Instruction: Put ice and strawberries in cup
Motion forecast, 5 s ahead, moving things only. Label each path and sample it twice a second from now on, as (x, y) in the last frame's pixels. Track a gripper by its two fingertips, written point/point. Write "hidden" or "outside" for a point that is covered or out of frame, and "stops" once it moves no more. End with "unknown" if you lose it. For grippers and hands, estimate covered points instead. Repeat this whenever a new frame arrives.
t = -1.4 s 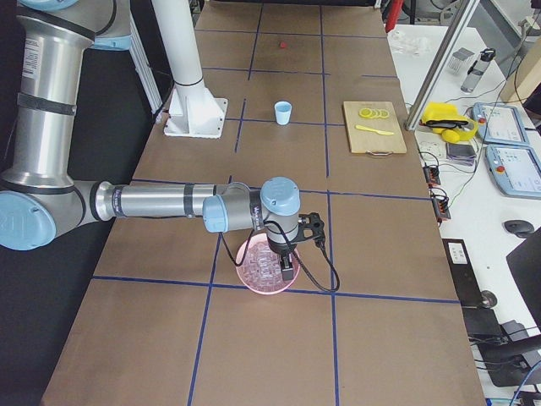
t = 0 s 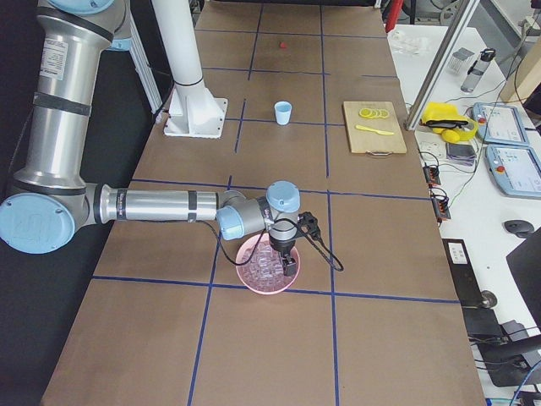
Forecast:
clear ice cube: (282, 269) (282, 269) (282, 269) (282, 269) (299, 247) (316, 223) (319, 192) (316, 158) (311, 127) (296, 111) hidden
robot's right gripper: (277, 250)/(287, 273) (275, 256)/(285, 278) (273, 258)/(282, 278) (275, 265)/(279, 275) (285, 257)/(287, 262) (309, 228)/(311, 233) (322, 185)/(324, 189) (319, 147)/(321, 151) (306, 124)/(307, 128) (292, 107)/(293, 111) (285, 103)/(285, 106)

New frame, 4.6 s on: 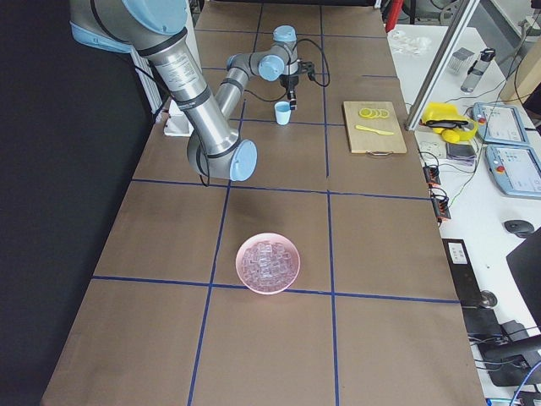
robot's right gripper: (290, 105)/(291, 108) (284, 103)/(284, 106) (282, 101)/(284, 109) (282, 95)/(285, 107) (294, 104)/(298, 117) (302, 143)/(315, 158) (294, 188)/(312, 204) (272, 221)/(295, 234) (260, 241)/(285, 253) (259, 249)/(283, 261) (256, 250)/(280, 261)

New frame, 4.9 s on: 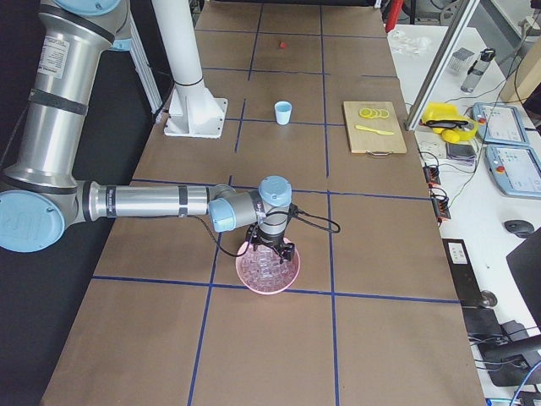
clear ice cube: (265, 263) (265, 263) (265, 263) (266, 262) (266, 258) (277, 237) (297, 202) (309, 167) (301, 132) (294, 111) (288, 102)
robot's right gripper: (256, 250)/(281, 261) (255, 252)/(278, 262) (255, 255)/(276, 265) (257, 259)/(274, 267) (262, 259)/(270, 263) (267, 240)/(275, 244) (289, 211)/(295, 217) (308, 161)/(310, 168) (302, 123)/(302, 128) (294, 103)/(293, 107) (290, 99)/(289, 103)

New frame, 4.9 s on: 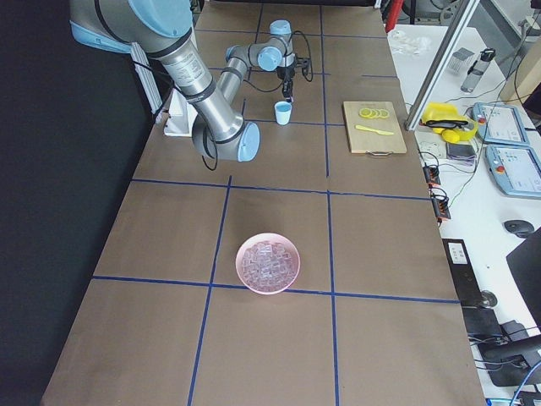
robot's right gripper: (291, 98)/(290, 102) (288, 102)/(287, 105) (285, 104)/(284, 108) (282, 96)/(280, 107) (288, 101)/(291, 114) (293, 125)/(301, 140) (288, 168)/(299, 186) (269, 225)/(283, 246) (262, 252)/(275, 273) (260, 261)/(272, 281) (261, 264)/(271, 281)

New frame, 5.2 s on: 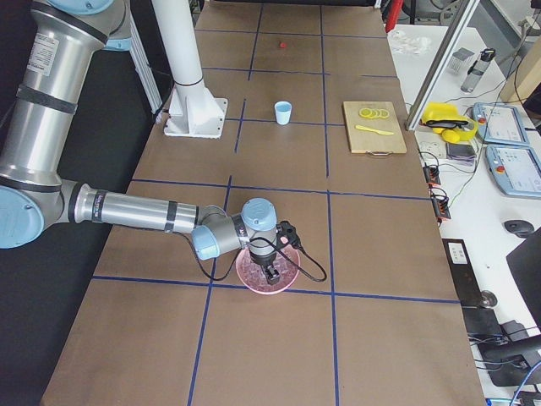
clear ice cube: (270, 277) (270, 277) (270, 275) (276, 264) (292, 234) (300, 193) (301, 142) (297, 115) (290, 106) (284, 101) (282, 105)
robot's right gripper: (260, 264)/(270, 281) (260, 264)/(269, 281) (261, 268)/(266, 277) (270, 258)/(274, 264) (292, 219)/(295, 225) (308, 172)/(310, 177) (306, 132)/(307, 137) (294, 108)/(295, 112) (290, 96)/(290, 100) (285, 99)/(285, 102) (284, 102)/(284, 106)

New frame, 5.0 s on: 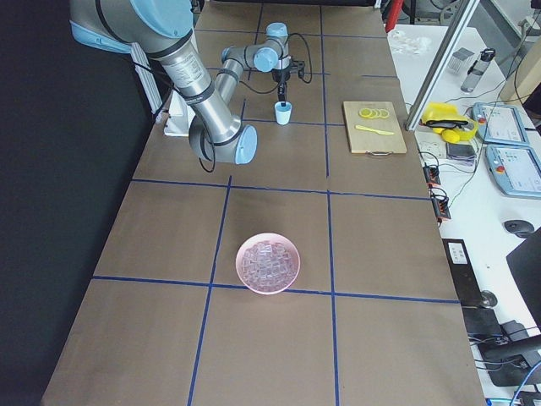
robot's left gripper: outside/(301, 1) outside/(301, 1) outside/(301, 1) outside/(303, 1) outside/(306, 1) outside/(307, 1) outside/(306, 4) (300, 16)/(295, 22) (288, 32)/(285, 39) (284, 41)/(280, 48) (283, 43)/(279, 49)
robot's right gripper: (284, 102)/(284, 106) (286, 95)/(284, 106) (306, 95)/(307, 109) (330, 125)/(337, 141) (328, 183)/(341, 204) (292, 246)/(301, 275) (280, 258)/(285, 289) stops

